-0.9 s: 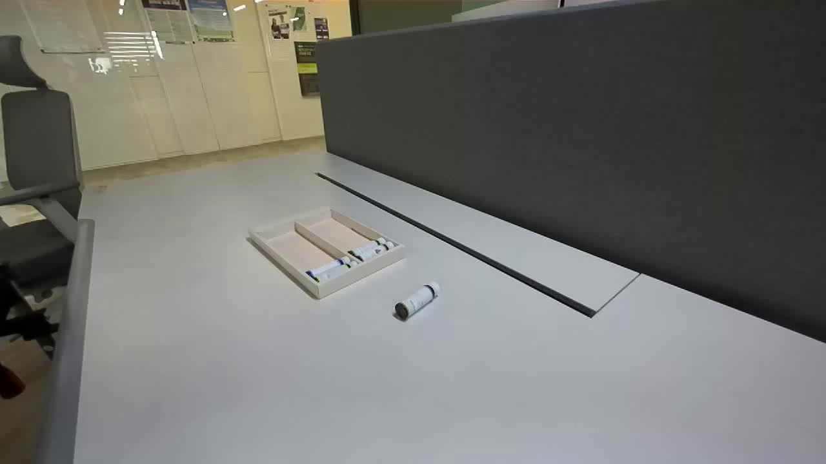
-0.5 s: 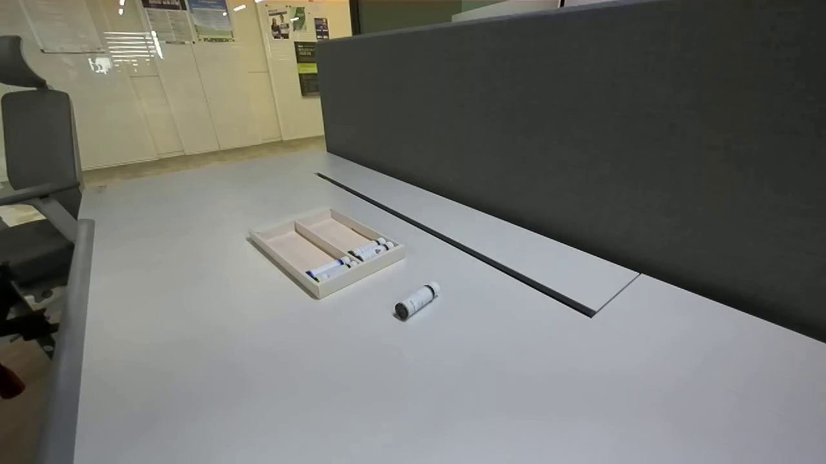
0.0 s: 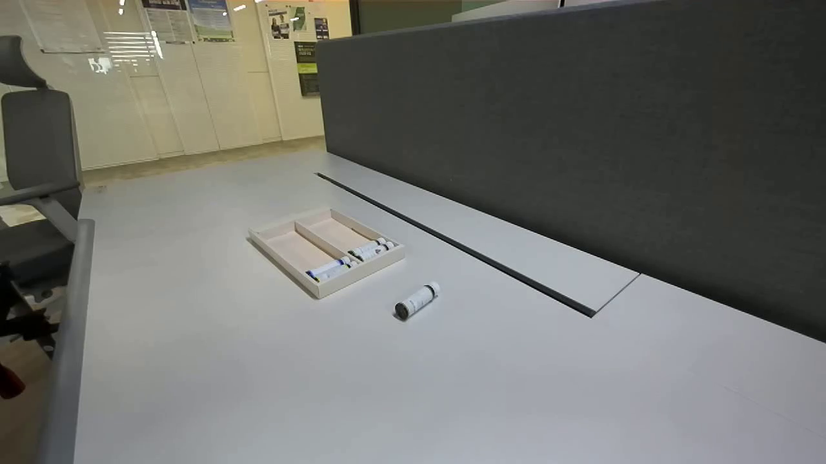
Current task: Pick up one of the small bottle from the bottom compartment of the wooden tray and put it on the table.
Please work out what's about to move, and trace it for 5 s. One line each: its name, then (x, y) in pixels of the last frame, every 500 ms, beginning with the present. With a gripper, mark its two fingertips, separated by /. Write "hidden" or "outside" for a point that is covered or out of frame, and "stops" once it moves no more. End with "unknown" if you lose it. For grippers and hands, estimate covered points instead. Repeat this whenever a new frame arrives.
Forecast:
gripper: outside (115, 27)/(109, 32) (247, 64)/(222, 65) (263, 66)/(236, 67) (268, 90)/(241, 87) (278, 211)/(254, 194) (304, 241)/(277, 225) (316, 246)/(289, 230) (320, 262)/(293, 245) (322, 272)/(296, 254) (330, 273)/(303, 255)

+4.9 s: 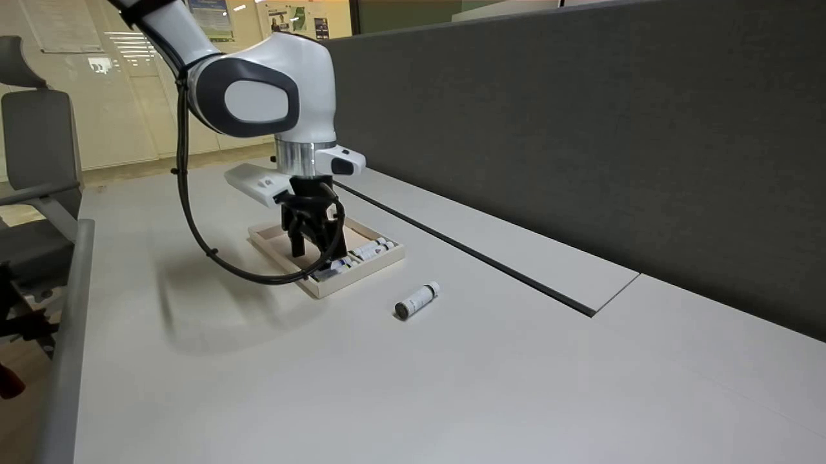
small white bottle with blue cap: (328, 269) (327, 268) (325, 266) (325, 262) (341, 244) (357, 229) (371, 266) (385, 302) (389, 301) (408, 288) (430, 288)
gripper: (327, 276)/(300, 258) (336, 266)/(309, 248) (327, 270)/(311, 259) (322, 269)/(314, 264) (338, 230)/(330, 225) (362, 237)/(354, 231) (385, 287)/(374, 280) (395, 310)/(384, 301) (395, 310)/(384, 301) (418, 292)/(406, 285) (440, 291)/(428, 285)

